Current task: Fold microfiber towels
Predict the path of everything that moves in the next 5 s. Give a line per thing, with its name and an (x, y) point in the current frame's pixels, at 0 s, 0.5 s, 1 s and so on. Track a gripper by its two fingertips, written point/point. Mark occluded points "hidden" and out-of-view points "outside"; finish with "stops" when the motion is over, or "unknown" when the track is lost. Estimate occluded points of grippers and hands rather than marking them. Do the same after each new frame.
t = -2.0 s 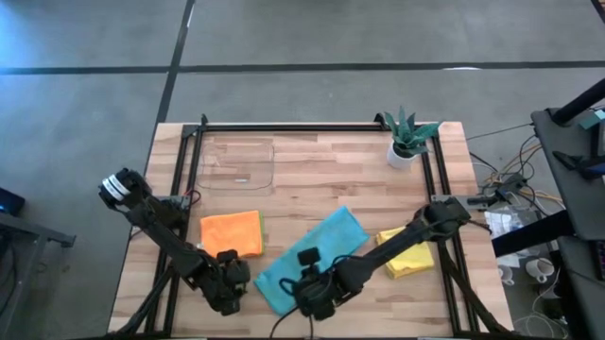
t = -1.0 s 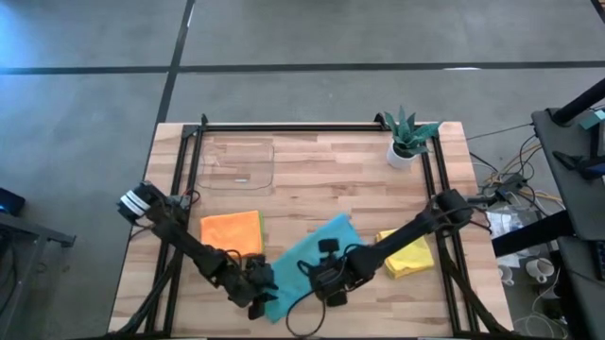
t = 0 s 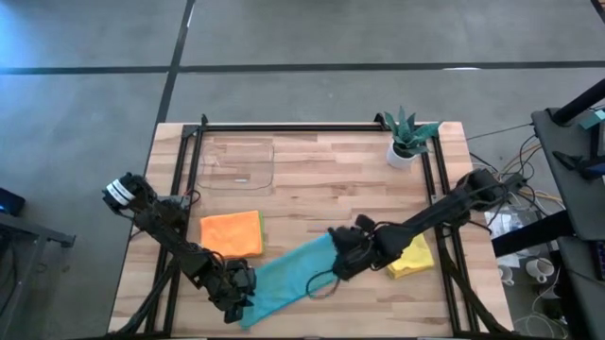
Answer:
teal microfiber towel: (293, 279) (293, 279) (293, 279) (304, 272) (332, 252) (329, 257) (325, 261) (322, 263) (323, 262) (337, 247) (332, 254)
robot's left gripper: (251, 296)/(251, 305) (252, 296)/(251, 305) (253, 294)/(253, 304) (258, 298)/(256, 307) (269, 275)/(269, 285) stops
robot's right gripper: (337, 249)/(341, 240) (338, 253)/(348, 245) (330, 257)/(338, 250) (349, 248)/(349, 247) (357, 227)/(357, 227) (339, 248)/(339, 248) (322, 258)/(322, 258) (315, 266)/(315, 266) (321, 259)/(321, 259) (370, 215)/(370, 215) (356, 234)/(356, 234)

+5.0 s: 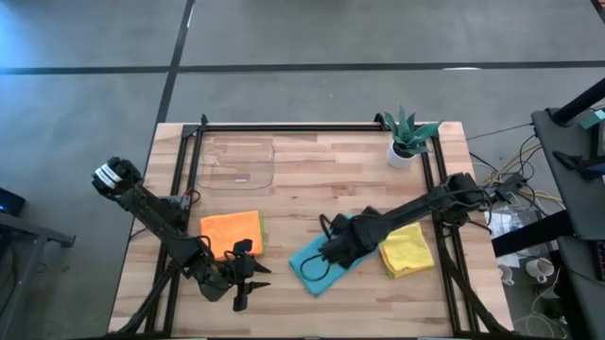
teal microfiber towel: (332, 254) (326, 260) (325, 261) (323, 263) (321, 264) (318, 265) (319, 264) (320, 263) (319, 264) (317, 267) (316, 269)
robot's right gripper: (356, 234)/(356, 234) (329, 256)/(329, 256) (321, 262)/(321, 262) (314, 266)/(314, 265) (309, 272)/(314, 264) (309, 275)/(314, 265) (299, 291)/(305, 280) (296, 291)/(301, 280) (299, 287)/(302, 277) (298, 281)/(299, 281) (300, 279)/(300, 279)

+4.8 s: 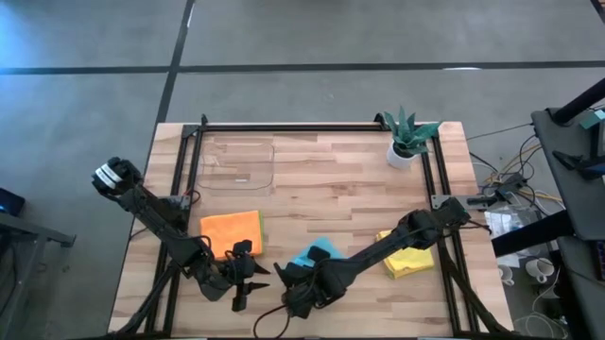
teal microfiber towel: (316, 269) (316, 269) (317, 269) (321, 265) (323, 265) (323, 265) (325, 264) (326, 263) (340, 256) (338, 258) (333, 261)
robot's right gripper: (300, 279)/(300, 278) (299, 283)/(300, 280) (297, 284)/(297, 283) (311, 272)/(312, 272) (309, 277)/(309, 277) (299, 279)/(302, 273) (307, 272)/(307, 272) (338, 248)/(338, 248) (383, 218)/(383, 218) (356, 239)/(356, 239) (337, 251)/(337, 251)

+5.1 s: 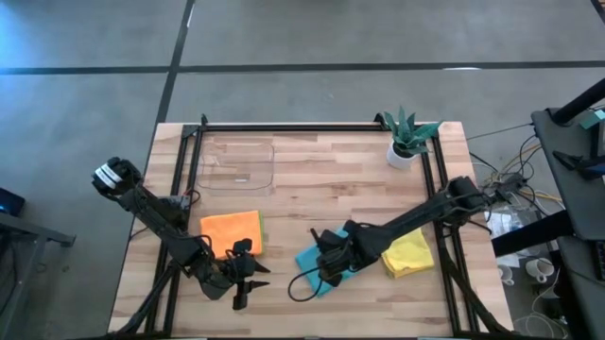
robot's left gripper: (270, 272)/(270, 282) (270, 272)/(270, 282) (270, 272)/(270, 282) (270, 272)/(269, 282) (270, 271)/(270, 280) (299, 257)/(300, 266) (314, 262)/(316, 270) (312, 260)/(314, 269) (301, 264)/(298, 275) (303, 264)/(297, 277) (305, 264)/(302, 269)
robot's right gripper: (333, 253)/(333, 253) (319, 262)/(319, 262) (313, 267)/(313, 267) (308, 267)/(308, 267) (304, 269)/(306, 265) (336, 240)/(339, 235) (336, 234)/(336, 234) (335, 230)/(335, 230) (334, 229)/(335, 228) (332, 231)/(334, 228) (327, 230)/(330, 227)

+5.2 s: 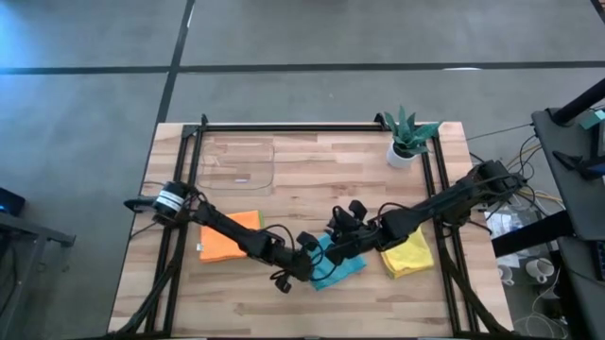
teal microfiber towel: (335, 258) (302, 246) (269, 234) (248, 227) (246, 228) (249, 233) (247, 230) (259, 223) (254, 220) (257, 220) (263, 221)
robot's left gripper: (305, 266)/(304, 267) (282, 242)/(282, 242) (253, 227)/(253, 227) (233, 222)/(233, 222) (232, 223)/(232, 223) (240, 223)/(240, 223) (237, 215)/(237, 215) (255, 213)/(255, 213) (246, 210)/(246, 210) (236, 216)/(236, 216) (255, 211)/(255, 211)

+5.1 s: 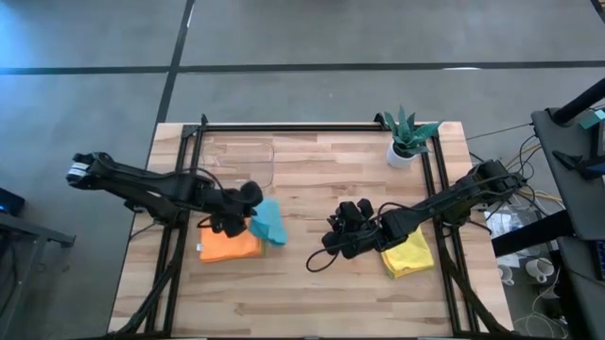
teal microfiber towel: (265, 221) (257, 224) (249, 227) (256, 226) (251, 223) (245, 224) (248, 230) (250, 230) (241, 231) (235, 235) (235, 236)
robot's left gripper: (255, 212)/(255, 212) (241, 212)/(241, 212) (234, 215)/(234, 215) (257, 216)/(257, 216) (242, 213)/(242, 213) (230, 218)/(230, 218) (239, 220)/(239, 220) (241, 216)/(241, 216) (225, 221)/(225, 221) (214, 234)/(214, 234) (215, 230)/(213, 233)

